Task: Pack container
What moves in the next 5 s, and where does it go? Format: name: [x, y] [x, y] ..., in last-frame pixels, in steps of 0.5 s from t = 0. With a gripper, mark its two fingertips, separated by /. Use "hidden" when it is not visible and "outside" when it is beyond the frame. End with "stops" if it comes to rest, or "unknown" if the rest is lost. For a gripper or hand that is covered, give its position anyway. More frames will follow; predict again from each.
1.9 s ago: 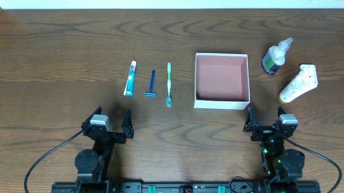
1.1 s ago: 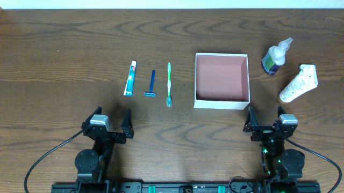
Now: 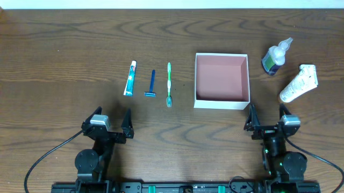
white lotion tube: [298, 86] [298, 86] [298, 86] [298, 86] [298, 86] [298, 86] [298, 86] [293, 85] [285, 42] [240, 34] [221, 50]
robot's right gripper: [252, 105]/[280, 104] [268, 89]/[308, 84] [309, 45]/outside [294, 62]/[326, 60] [294, 70]/[324, 69] [293, 81]/[317, 80] [301, 80]/[308, 80] [299, 80]/[301, 80] [295, 35]/[297, 35] [245, 32]/[247, 31] [222, 46]/[223, 46]

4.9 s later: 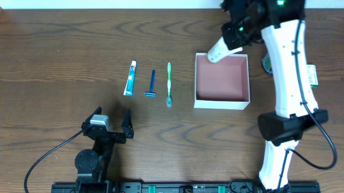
white lotion tube: [224, 48] [214, 58] [212, 59] [209, 60] [204, 60] stops
robot's right gripper: [227, 43]/[228, 42] [216, 51]/[217, 51] [212, 54]/[213, 53] [209, 54]/[212, 53] [202, 57]/[211, 53] [210, 28]/[224, 22] [278, 8]/[303, 10] [283, 32]/[313, 42] [279, 43]/[303, 57] [276, 41]/[293, 54] [277, 40]/[290, 51]

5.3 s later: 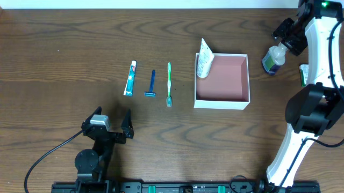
clear pump soap bottle: [275, 57] [275, 57] [275, 57] [282, 52] [287, 46] [266, 49] [243, 54] [232, 60] [228, 62] [225, 62] [223, 63]
robot's right gripper: [277, 39]/[291, 50] [277, 40]/[290, 51] [279, 43]/[288, 50] [281, 47]/[285, 50] [298, 31]/[303, 35] [264, 39]/[270, 42] [241, 42]/[247, 45] [231, 47]/[237, 49] [228, 48]/[233, 50] [223, 50]/[229, 52] [221, 50]/[226, 52]

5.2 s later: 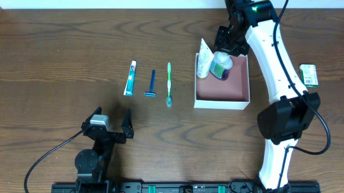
robot's right gripper: [221, 50]/[226, 52] [223, 51]/[229, 53] [221, 52]/[229, 54] [218, 50]/[231, 54] [263, 17]/[292, 29] [324, 44]/outside [309, 62]/[338, 64] [302, 71]/[329, 69] [301, 76]/[326, 74] [298, 78]/[322, 78] [300, 78]/[319, 77]

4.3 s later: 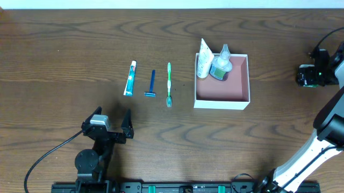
small green and white soap box: [309, 76] [309, 76] [309, 75] [310, 74] [311, 72] [283, 42] [253, 49] [244, 64] [235, 78] [230, 79] [229, 80]
robot's right gripper: [299, 80]/[323, 79] [300, 78]/[319, 77] [300, 78]/[320, 77] [299, 79]/[316, 78] [307, 73]/[318, 74] [281, 40]/[293, 40] [246, 55]/[257, 55] [237, 70]/[249, 69] [227, 83]/[238, 81] [222, 82]/[233, 79] [222, 83]/[234, 81]

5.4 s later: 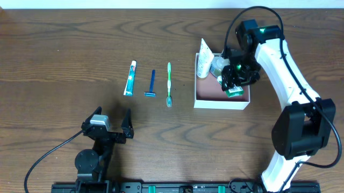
small green and white soap box: [231, 86] [234, 85] [234, 84] [230, 96] stops
robot's left gripper: [101, 108]/[128, 109] [101, 108]/[128, 109] [101, 108]/[128, 109] [101, 108]/[128, 109] [101, 108]/[128, 109] [101, 108]/[128, 109] [101, 108]/[128, 109] [107, 107]/[133, 111] [118, 115]/[143, 121] [116, 96]/[140, 98] [112, 74]/[136, 74]
robot's right gripper: [225, 89]/[236, 87] [227, 87]/[238, 85] [226, 87]/[239, 84] [225, 84]/[238, 81] [239, 55]/[262, 52] [302, 49]/[334, 58] [302, 59]/[329, 72] [295, 68]/[321, 80] stops

